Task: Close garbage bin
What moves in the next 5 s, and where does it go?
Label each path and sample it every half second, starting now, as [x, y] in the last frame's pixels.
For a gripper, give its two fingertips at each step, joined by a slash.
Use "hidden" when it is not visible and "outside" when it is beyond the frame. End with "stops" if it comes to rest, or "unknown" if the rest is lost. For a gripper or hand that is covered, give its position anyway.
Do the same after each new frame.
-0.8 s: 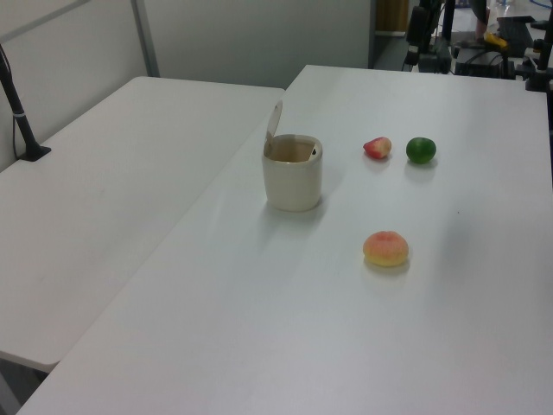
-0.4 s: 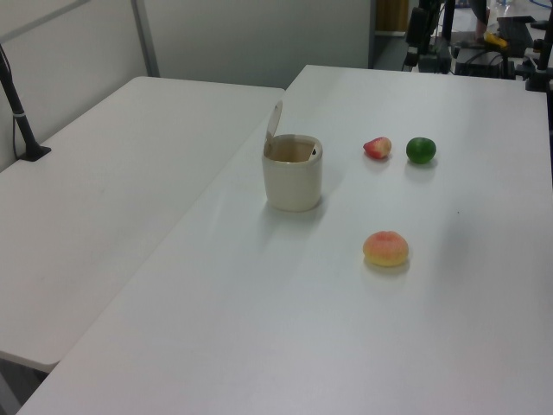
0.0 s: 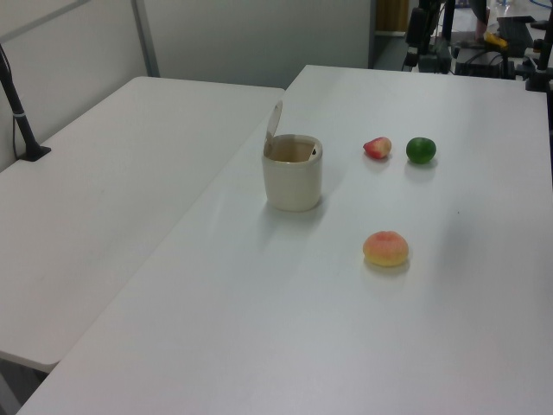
beige garbage bin lid: [273, 126] [273, 126] [273, 126] [273, 126] [273, 126] [273, 126] [273, 126] [273, 126] [274, 127] [278, 130] [285, 138]
gripper: [421, 55]/[410, 66] [420, 56]/[410, 67] [407, 68]/[405, 70] [386, 67]/[386, 68] [343, 56]/[343, 56] [305, 69]/[305, 69] [279, 77]/[278, 77] [268, 96]/[267, 96] [268, 102]/[268, 102] [276, 114]/[276, 114] [292, 123]/[292, 123]

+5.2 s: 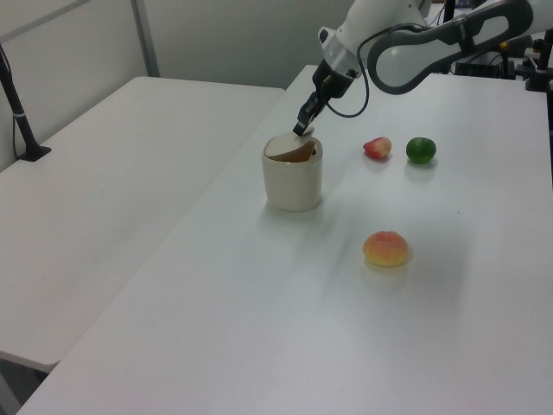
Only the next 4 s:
gripper: [297, 132]/[297, 132] [304, 145]/[304, 145] [305, 147]/[305, 147] [305, 146]/[305, 146] [317, 131]/[316, 131] [363, 92]/[354, 100] [418, 52]/[406, 63] [433, 54]/[423, 65] [422, 54]/[410, 65]

